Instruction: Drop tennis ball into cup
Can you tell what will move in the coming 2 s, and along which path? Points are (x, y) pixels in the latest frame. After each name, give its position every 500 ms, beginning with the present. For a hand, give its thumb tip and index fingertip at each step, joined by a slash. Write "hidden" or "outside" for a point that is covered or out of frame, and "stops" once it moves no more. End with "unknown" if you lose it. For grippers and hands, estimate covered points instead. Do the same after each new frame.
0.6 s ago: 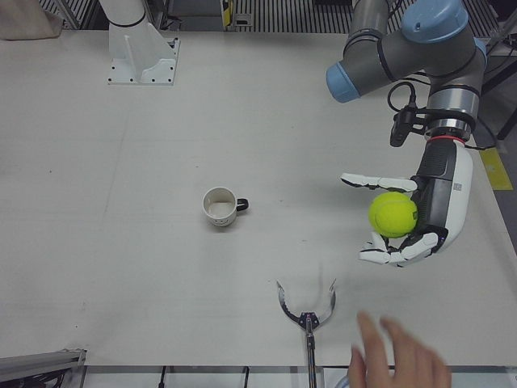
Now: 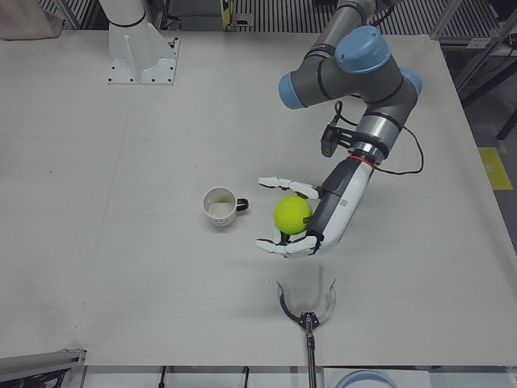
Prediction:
yellow tennis ball: (293, 215) (262, 200) (230, 185) (223, 192) (220, 201)
five-fingered robot hand: (259, 181)/(256, 242) (234, 172)/(225, 225) (209, 164)/(194, 208) (203, 157)/(191, 215) (200, 151)/(191, 225)

